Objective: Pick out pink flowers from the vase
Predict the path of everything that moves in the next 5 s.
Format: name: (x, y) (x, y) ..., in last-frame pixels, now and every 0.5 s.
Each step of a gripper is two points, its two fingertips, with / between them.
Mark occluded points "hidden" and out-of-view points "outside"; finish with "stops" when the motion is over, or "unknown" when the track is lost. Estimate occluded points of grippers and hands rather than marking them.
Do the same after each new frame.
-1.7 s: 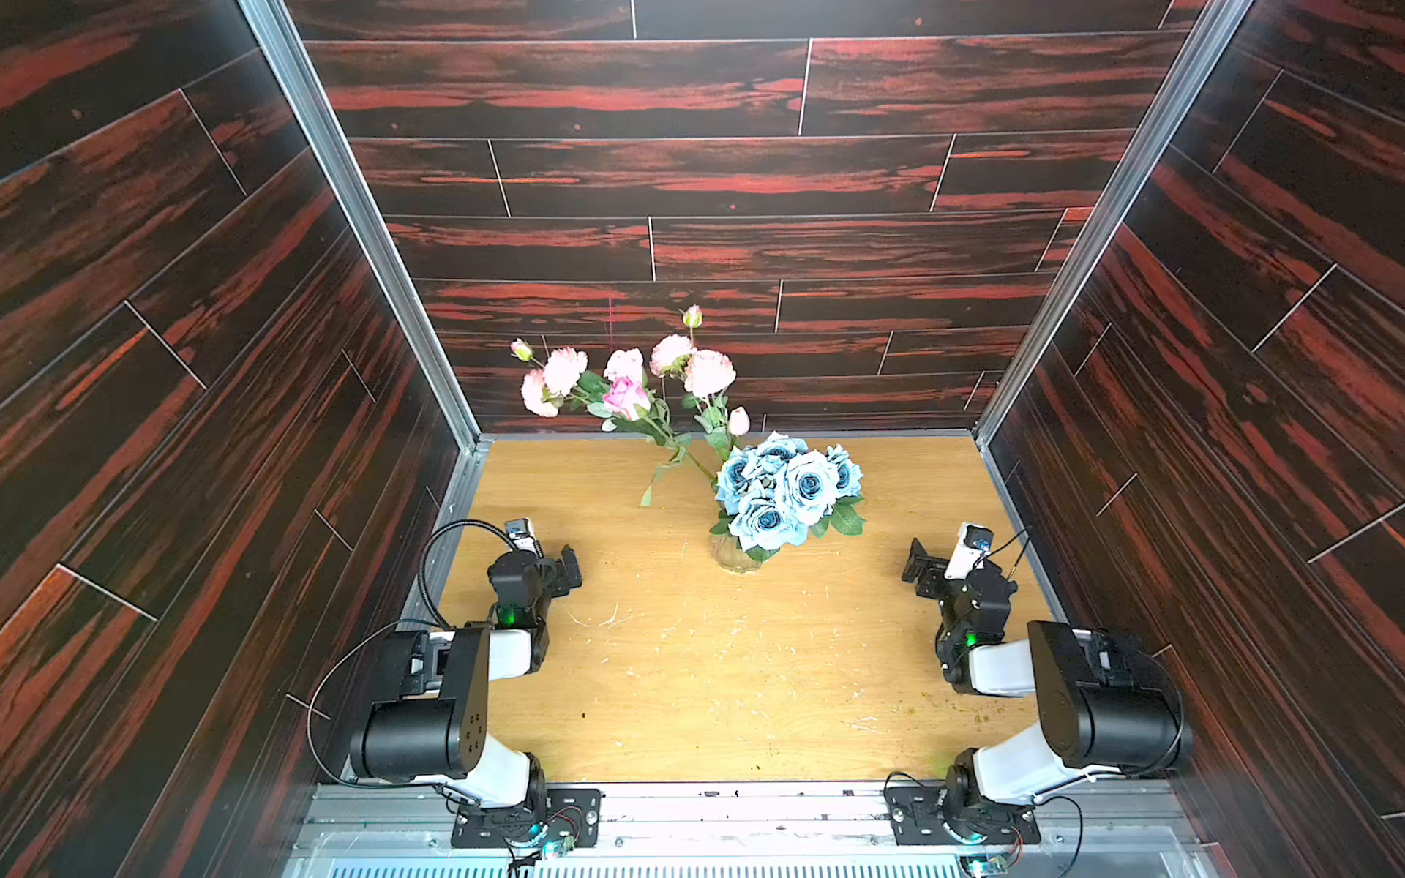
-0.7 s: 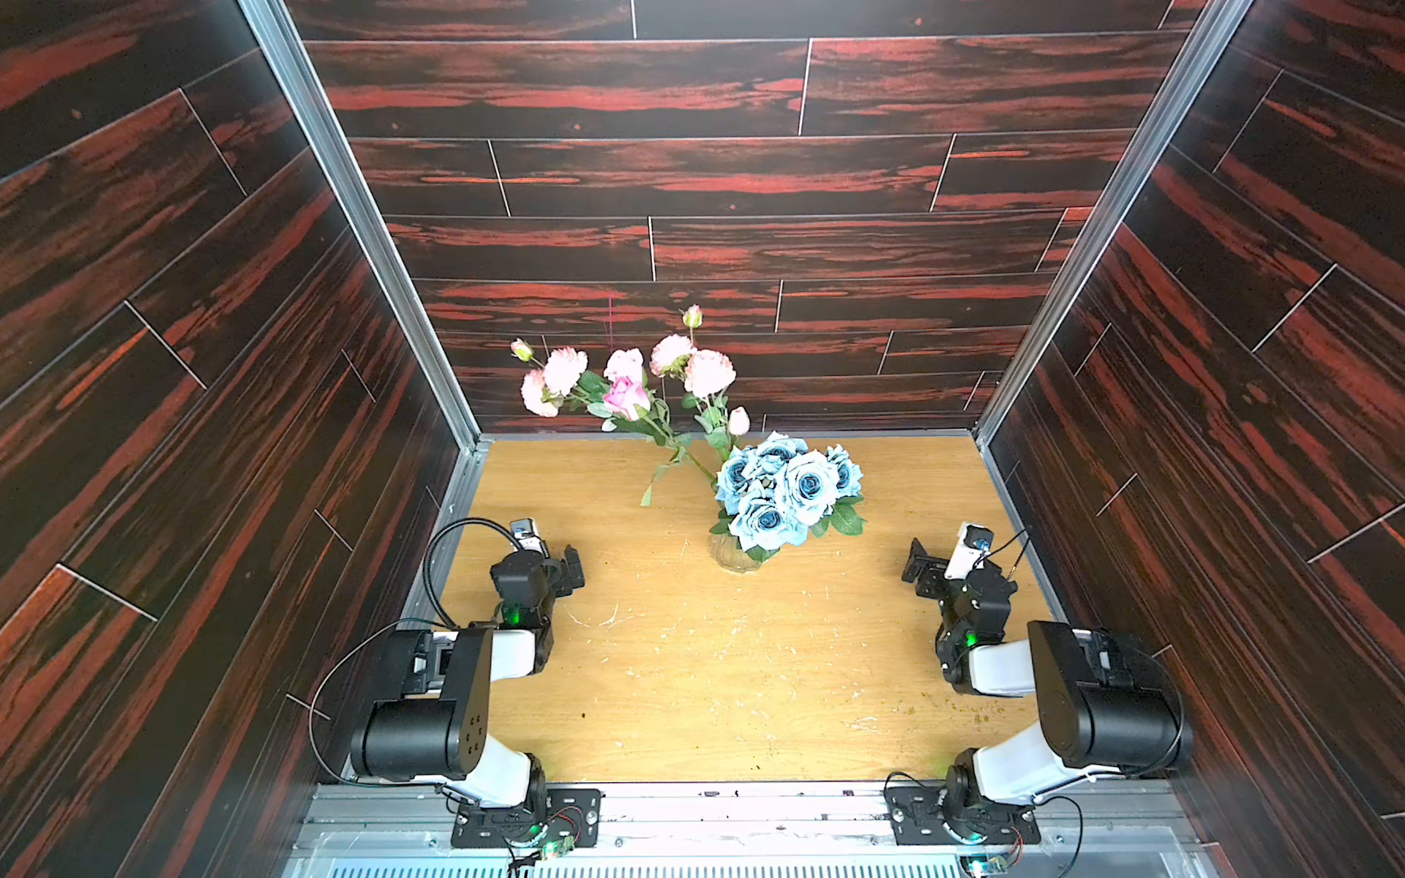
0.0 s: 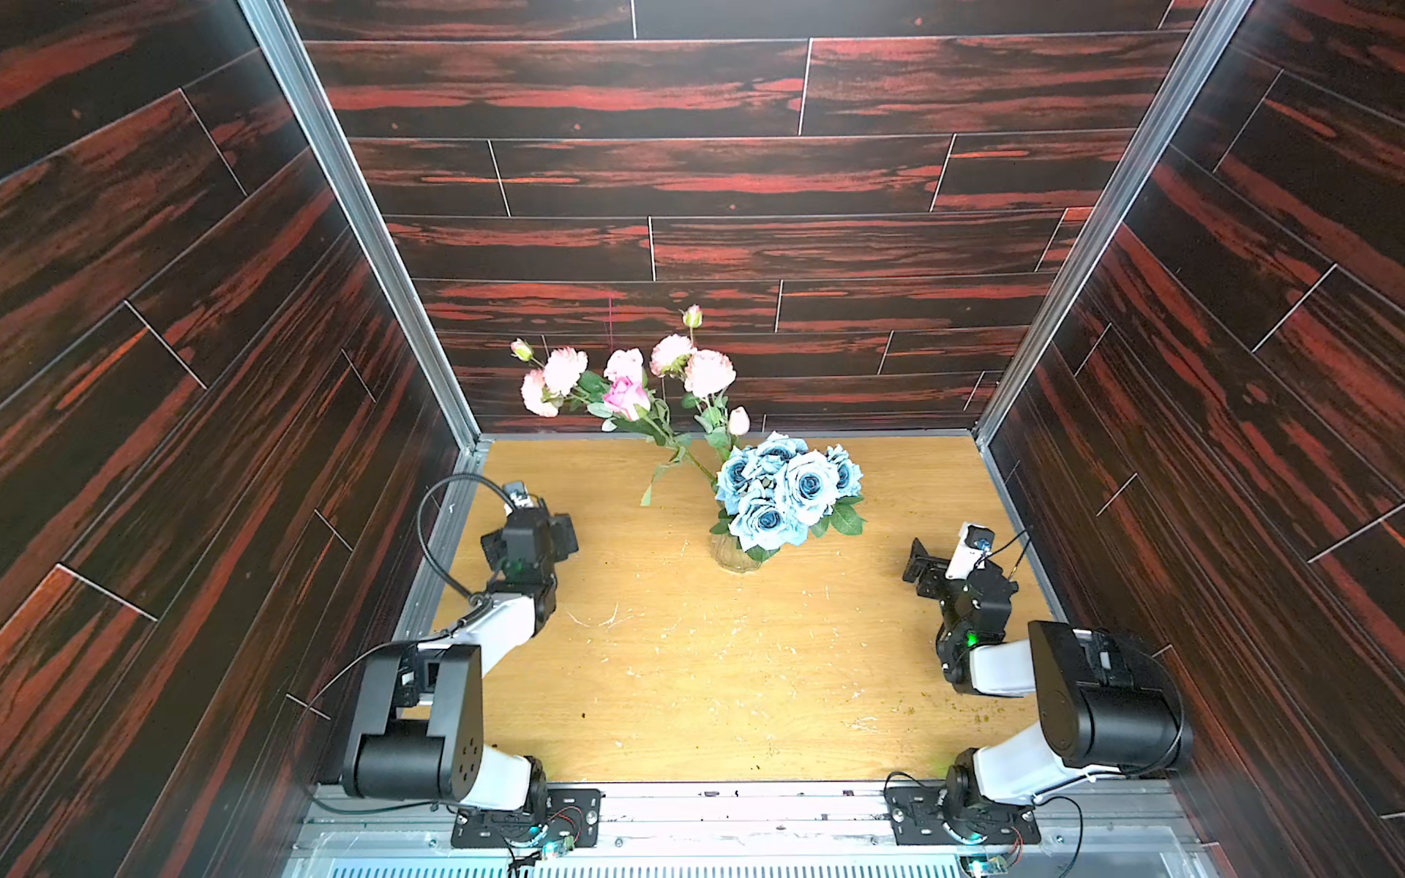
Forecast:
pale pink peony stem with two blooms and a bud: (597, 410) (597, 410) (597, 410) (597, 410) (597, 410) (603, 409) (603, 398) (593, 348) (574, 293) (549, 248) (525, 202)
robot's left gripper: (503, 533)/(557, 519) (555, 555)/(600, 531) (626, 496)/(655, 486) (659, 475)/(679, 473) (665, 463)/(682, 460) (673, 439)/(681, 437) (678, 431)/(679, 430) (668, 399)/(671, 398) (647, 358)/(650, 358) (602, 295)/(606, 295) (552, 298)/(558, 298)
robot's right gripper: (916, 541)/(970, 551) (922, 464)/(972, 483) (881, 496)/(909, 517) (879, 501)/(907, 520) (877, 500)/(906, 520) (877, 502)/(905, 523) (880, 489)/(908, 510) (860, 445)/(893, 455) (836, 426)/(874, 427) (820, 431)/(859, 429) (812, 420)/(853, 408)

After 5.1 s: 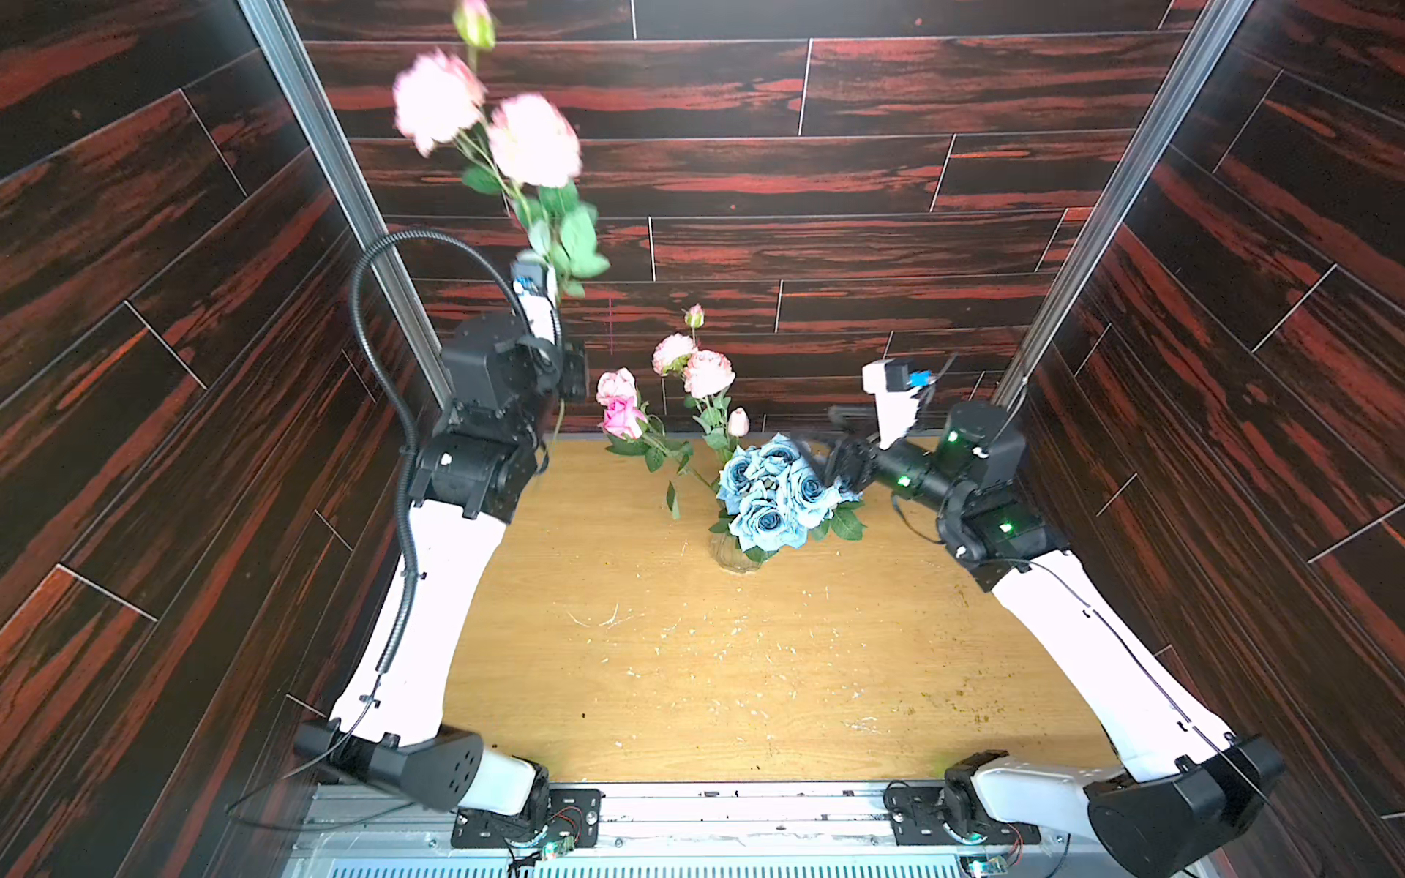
pale pink peony stem with two blooms and a bud: (520, 193) (498, 241) (597, 288) (599, 252) (624, 273) (640, 294) (722, 292) (894, 336) (922, 417) (877, 489) (853, 528)
robot's left gripper: (561, 327)/(567, 328) (602, 402)/(607, 405) (661, 411)/(664, 412) (686, 403)/(689, 406) (701, 418)/(704, 420) (704, 426)/(712, 435) (673, 431)/(714, 474) (579, 435)/(644, 439) (540, 502)/(602, 488) (558, 491)/(610, 477) (574, 464)/(612, 451)
robot's right gripper: (791, 434)/(830, 413) (716, 522)/(734, 466) (718, 519)/(740, 456) (690, 489)/(706, 436) (675, 486)/(681, 463) (683, 478)/(684, 476) (723, 510)/(724, 508) (852, 457)/(855, 457) (891, 504)/(893, 504) (852, 541)/(853, 541) (842, 570)/(845, 572)

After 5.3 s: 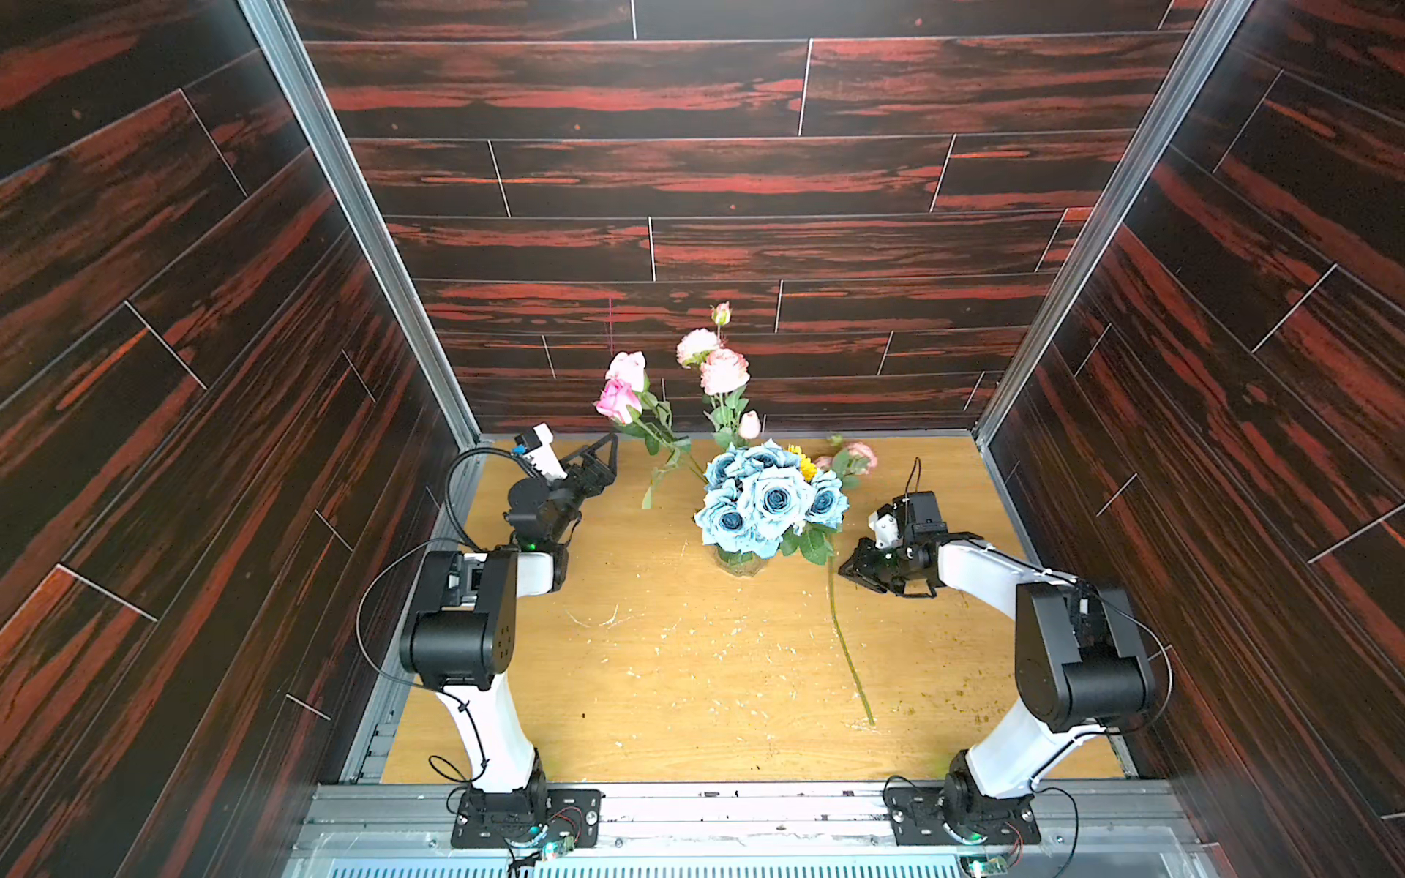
single pale pink rose: (665, 430) (665, 430) (665, 430) (665, 430) (665, 430) (665, 430) (666, 425) (658, 412) (635, 353) (592, 303) (532, 380)
robot's left gripper: (591, 446)/(616, 436) (623, 417)/(641, 416) (664, 437)/(678, 438) (672, 455)/(686, 455) (678, 465)/(691, 468) (676, 453)/(689, 460) (689, 440)/(693, 442) (687, 436)/(688, 436) (667, 382)/(670, 383) (601, 318)/(605, 318) (528, 394)/(533, 393)
robot's right gripper: (841, 571)/(849, 576) (842, 556)/(869, 569) (843, 537)/(869, 550) (842, 539)/(868, 552) (841, 541)/(867, 554) (840, 543)/(866, 556) (841, 543)/(866, 555) (841, 542)/(865, 554) (841, 529)/(865, 541) (848, 508)/(876, 519) (836, 508)/(865, 515)

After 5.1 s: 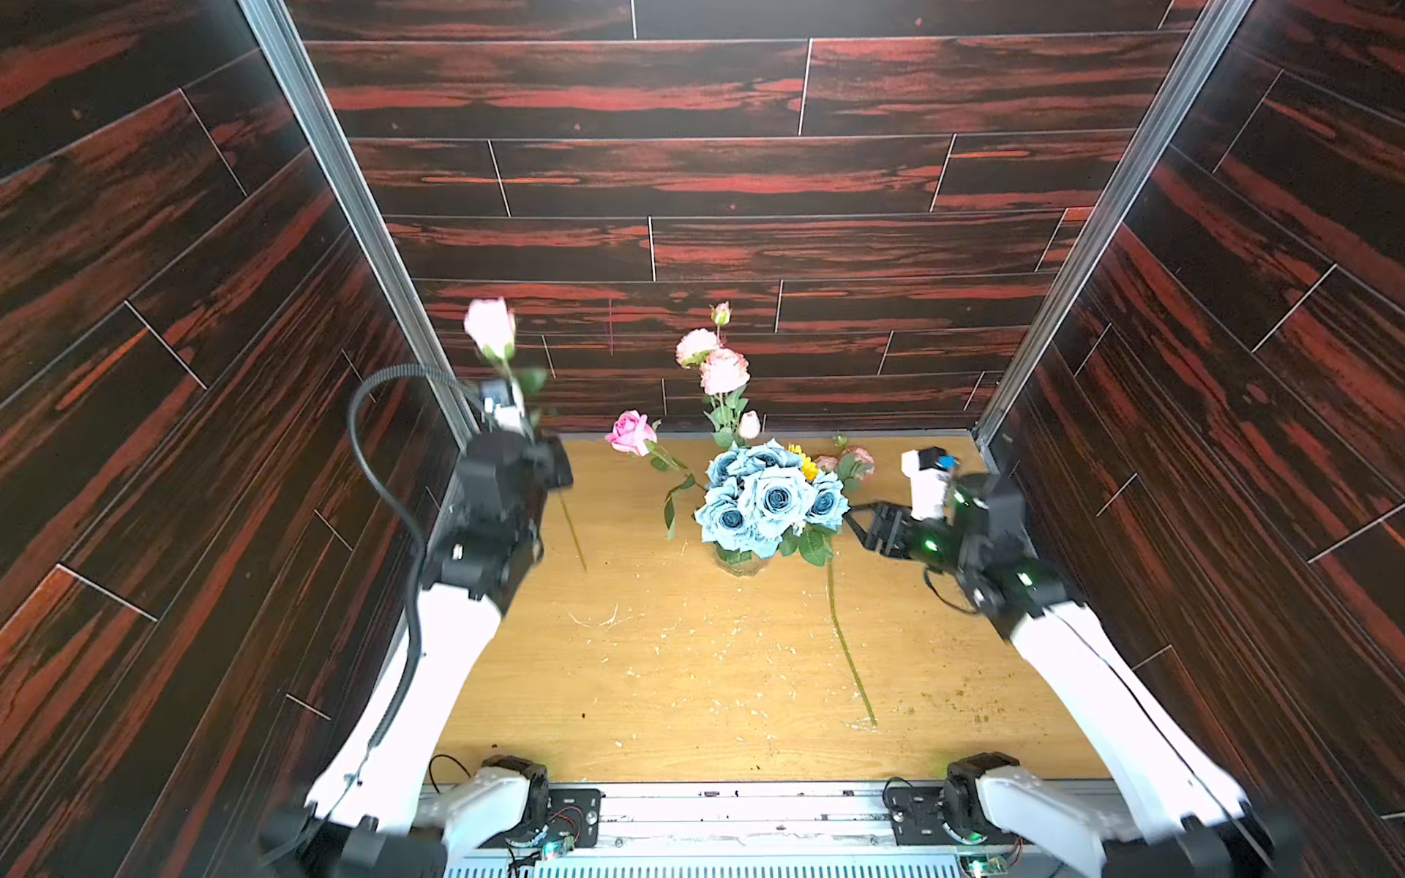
single pale pink rose: (520, 395) (597, 468) (697, 486) (771, 496) (783, 499) (785, 500) (795, 489) (830, 461) (886, 467) (869, 518) (845, 547)
robot's left gripper: (536, 431)/(541, 430) (621, 512)/(624, 514) (729, 528)/(730, 532) (793, 550)/(794, 555) (794, 548)/(795, 553) (800, 554)/(802, 559) (804, 549)/(805, 553) (767, 528)/(792, 588) (697, 546)/(740, 592) (637, 543)/(695, 567) (590, 541)/(653, 541)
robot's right gripper: (845, 511)/(874, 516) (826, 543)/(840, 522) (754, 625)/(756, 586) (753, 604)/(755, 587) (773, 611)/(783, 571) (765, 594)/(790, 549) (774, 580)/(776, 578) (807, 541)/(808, 539) (908, 503)/(910, 503) (850, 561)/(852, 562) (835, 574)/(840, 575)

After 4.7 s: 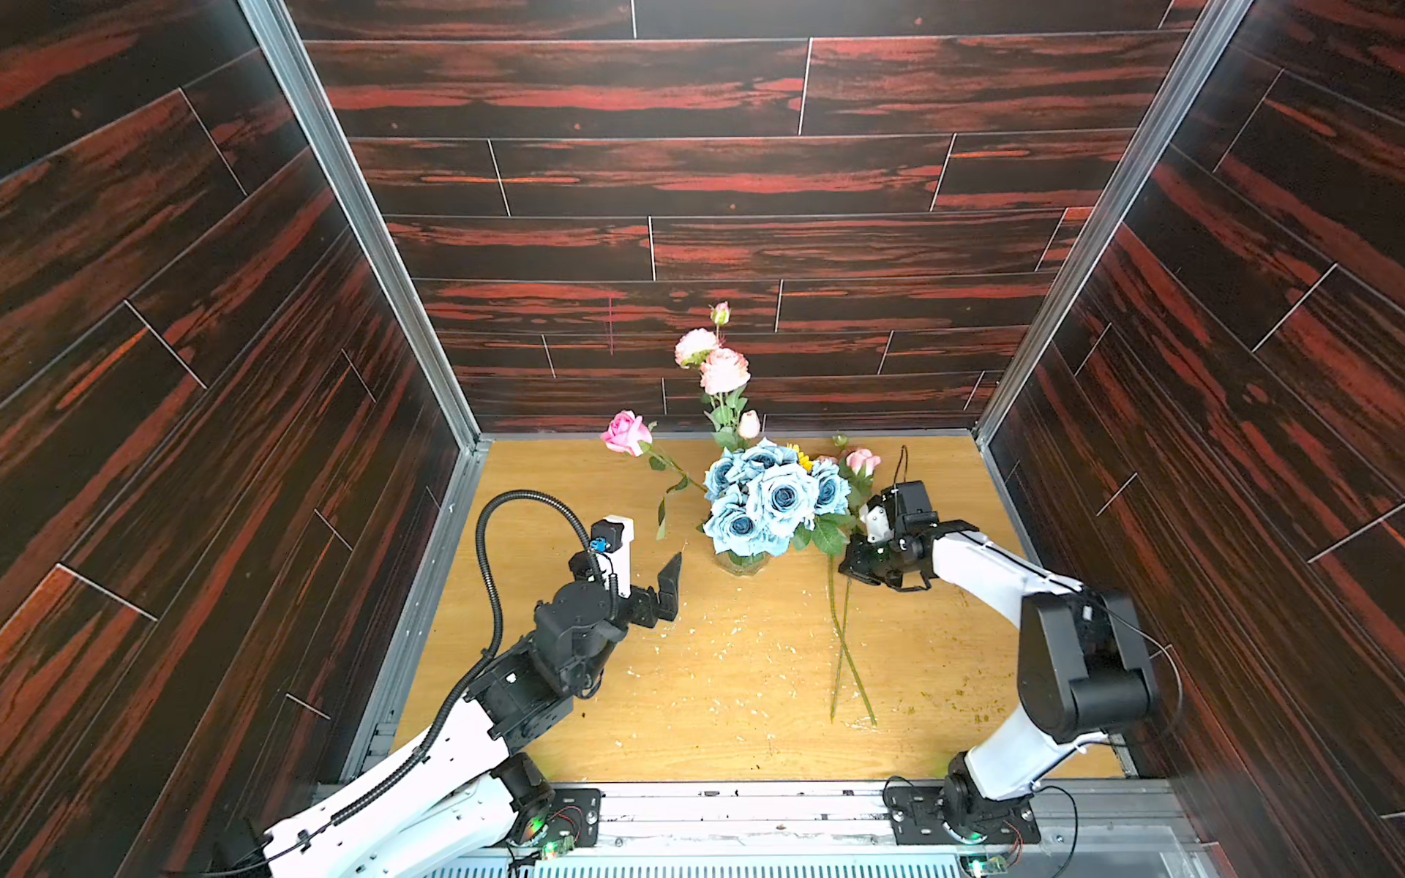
robot's left gripper: (619, 543)/(680, 557) (569, 545)/(630, 536) (561, 544)/(615, 524) (602, 465)/(637, 455) (656, 418)/(672, 423) (660, 436)/(674, 437) (708, 430)/(715, 437) (725, 427)/(728, 433) (733, 428)/(734, 429) (727, 408)/(728, 409) (727, 401)/(728, 402)
robot's right gripper: (841, 570)/(842, 570) (835, 572)/(846, 576) (839, 551)/(874, 562) (835, 533)/(868, 544) (818, 502)/(853, 512) (775, 593)/(814, 586) (771, 545)/(813, 534) (771, 541)/(814, 529) (788, 543)/(834, 529) (804, 536)/(854, 524) (806, 537)/(856, 525)

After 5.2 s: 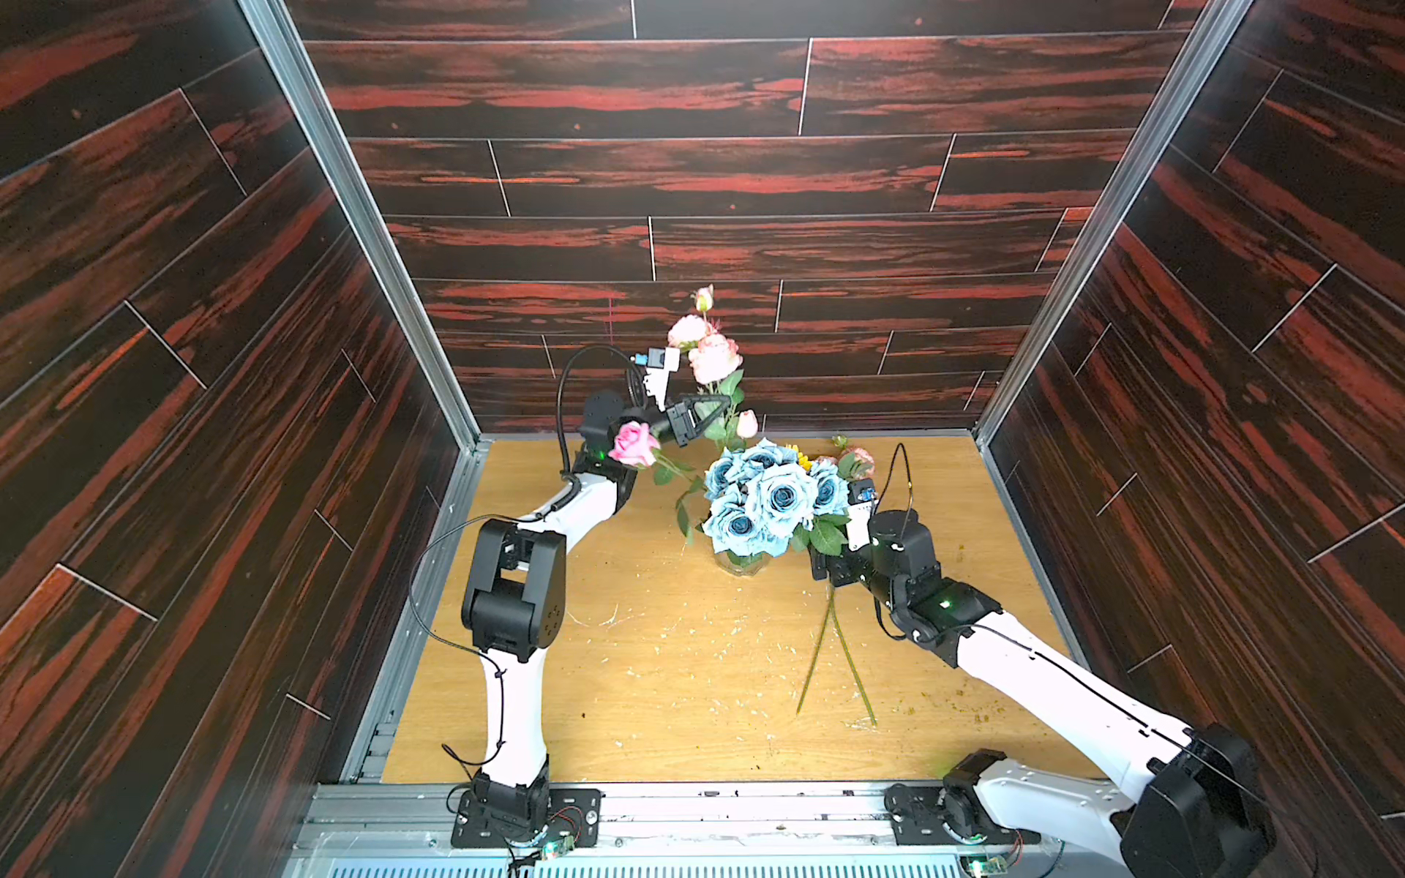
pale pink peony stem with two blooms and a bud: (716, 395) (702, 339) (658, 261) (576, 237) (530, 388) (613, 441) (690, 471) (738, 485) (742, 487) (850, 435) (975, 437)
robot's left gripper: (728, 398)/(729, 398) (724, 352)/(726, 353) (674, 273)/(678, 275) (591, 257)/(596, 258) (540, 397)/(546, 398) (634, 458)/(638, 460) (717, 497)/(719, 501) (762, 515)/(763, 519) (759, 496)/(772, 531) (697, 499)/(737, 552) (662, 557)/(711, 587)
robot's right gripper: (806, 537)/(856, 525) (813, 526)/(865, 514) (813, 518)/(866, 509) (830, 511)/(887, 507) (853, 511)/(909, 513) (819, 554)/(850, 527) (742, 634)/(756, 571) (724, 604)/(733, 574) (729, 584)/(730, 580) (810, 527)/(813, 524) (920, 501)/(924, 502)

